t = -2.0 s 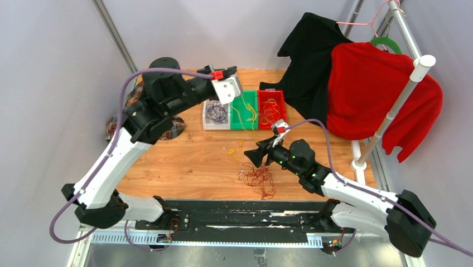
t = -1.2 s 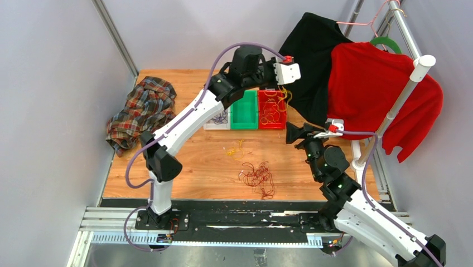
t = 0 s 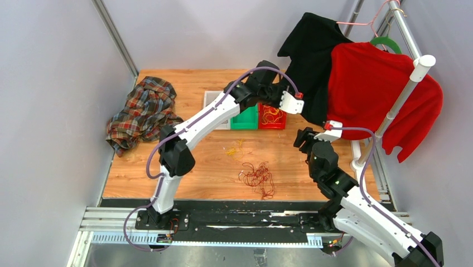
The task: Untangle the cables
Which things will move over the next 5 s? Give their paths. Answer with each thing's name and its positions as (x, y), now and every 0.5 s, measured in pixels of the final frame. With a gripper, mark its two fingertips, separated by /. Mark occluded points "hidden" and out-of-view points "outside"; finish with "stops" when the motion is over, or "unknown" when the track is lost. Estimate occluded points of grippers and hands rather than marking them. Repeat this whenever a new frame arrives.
robot's left gripper: (282, 96)/(282, 96) (284, 104)/(284, 104) (280, 99)/(280, 99) (279, 105)/(279, 105) (276, 102)/(277, 115) (276, 84)/(278, 103) (242, 83)/(252, 91) (243, 98)/(253, 100) (245, 103)/(253, 104) (248, 105)/(250, 105) (259, 101)/(259, 101)
robot's right gripper: (300, 129)/(313, 133) (305, 132)/(318, 136) (305, 133)/(318, 137) (306, 134)/(318, 138) (305, 135)/(316, 139) stops

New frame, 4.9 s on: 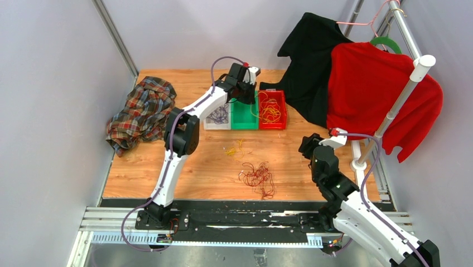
short yellow cable: (234, 149) (234, 149) (234, 149) (234, 149) (234, 149) (234, 149) (234, 149) (234, 148) (242, 138) (254, 121) (267, 107)
robot's left gripper: (255, 103)/(255, 103) (267, 100)/(267, 100) (278, 106)/(278, 106) (273, 110)/(273, 110) (272, 98)/(280, 112) (266, 93)/(274, 110) (231, 137)/(235, 150) (231, 148)/(231, 148) (238, 127)/(238, 127) (253, 109)/(253, 109) (271, 92)/(271, 92)
robot's right gripper: (305, 137)/(315, 140) (306, 139)/(315, 142) (307, 140)/(316, 143) (307, 141)/(315, 144) (308, 141)/(316, 144) (305, 142)/(314, 145) (294, 146)/(303, 148) (289, 147)/(298, 149) (274, 139)/(287, 138) (253, 122)/(266, 115) (268, 103)/(268, 103)

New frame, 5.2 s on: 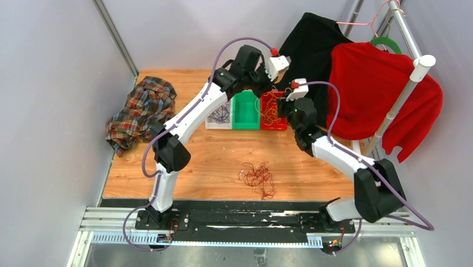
short yellow cable: (271, 102) (272, 103) (273, 108) (273, 112) (270, 109) (270, 108) (270, 108) (270, 108) (271, 108) (272, 109) (275, 111)
robot's left gripper: (272, 89)/(272, 89) (271, 91)/(271, 91) (273, 99)/(273, 99) (270, 104)/(275, 113) (258, 81)/(271, 95) (252, 102)/(261, 104) (252, 103)/(261, 103) (256, 105)/(263, 104) (258, 102)/(259, 102) (261, 102)/(261, 102) (270, 104)/(270, 104)
robot's right gripper: (277, 99)/(277, 99) (284, 103)/(296, 105) (301, 108)/(312, 113) (304, 114)/(315, 118) (301, 115)/(314, 119) stops

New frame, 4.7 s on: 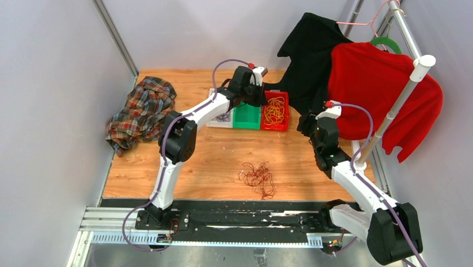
long red cable: (257, 178) (257, 178) (257, 178) (257, 178) (257, 178) (257, 178) (258, 179) (258, 174) (256, 167) (253, 156) (248, 143)
thin dark red cable: (259, 180) (259, 180) (259, 180) (259, 180) (259, 180) (259, 180) (259, 180) (260, 176) (257, 170) (254, 160) (248, 147)
robot's left gripper: (268, 103)/(268, 103) (275, 107)/(275, 107) (272, 111)/(272, 112) (267, 100)/(280, 112) (256, 112)/(266, 129) (243, 160)/(242, 173) (248, 166)/(247, 172) (249, 153)/(249, 153) (248, 139)/(248, 139) (248, 141)/(248, 141) (244, 118)/(244, 118)
robot's right gripper: (301, 117)/(311, 120) (301, 118)/(311, 121) (301, 119)/(311, 122) (303, 117)/(312, 120) (302, 120)/(311, 123) (301, 129)/(310, 132) (299, 132)/(308, 134) (294, 131)/(303, 133) (260, 142)/(271, 137) (250, 144)/(255, 141) (254, 143)/(261, 140)

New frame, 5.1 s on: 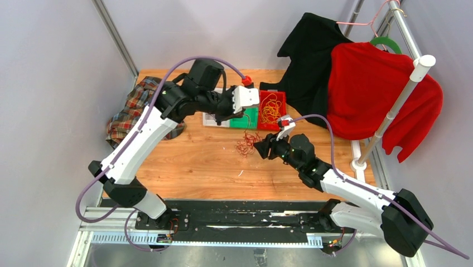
long red cable: (248, 142) (245, 144) (244, 147) (244, 146) (247, 145) (259, 147) (252, 147) (253, 148) (247, 141) (247, 138) (236, 109)
thin dark red cable: (247, 145) (245, 148) (244, 153) (244, 151) (246, 151) (260, 153) (252, 150) (255, 152) (248, 147) (249, 150) (260, 156)
robot's left gripper: (243, 116)/(243, 116) (239, 114)/(239, 114) (238, 116)/(238, 116) (237, 117)/(237, 117) (237, 111)/(238, 123) (243, 113)/(246, 134) (254, 133)/(256, 136) (252, 123)/(252, 123) (251, 120)/(251, 120) (242, 105)/(242, 105) (215, 56)/(215, 56)
robot's right gripper: (254, 144)/(261, 140) (255, 141)/(267, 136) (251, 143)/(263, 135) (248, 138)/(260, 128) (253, 124)/(253, 124) (257, 120)/(257, 120) (254, 122)/(254, 122) (250, 125)/(259, 119) (237, 126)/(251, 119) (243, 131)/(256, 127) (260, 154)/(272, 152)

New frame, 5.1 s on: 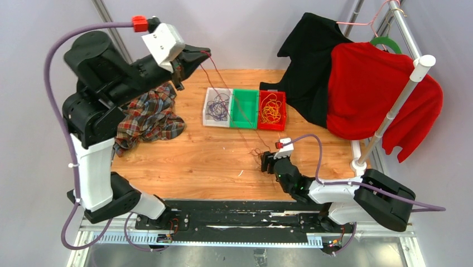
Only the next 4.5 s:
long red cable: (235, 105) (214, 86) (171, 52) (177, 57) (198, 73) (194, 72) (183, 70) (162, 63) (134, 37) (182, 40)
thin dark red cable: (261, 157) (268, 166) (277, 168) (264, 166) (245, 164) (239, 156) (244, 155) (262, 156) (275, 152) (275, 150)
robot's left gripper: (211, 51)/(211, 51) (190, 2)/(190, 2) outside outside outside outside outside outside outside outside
robot's right gripper: (261, 155)/(273, 153) (263, 152)/(276, 150) (268, 156)/(281, 154) (232, 141)/(244, 132) (217, 146)/(225, 138) (224, 155)/(231, 149) (240, 160)/(243, 158) (265, 163)/(265, 163) (283, 159)/(283, 159) (273, 154)/(274, 154)

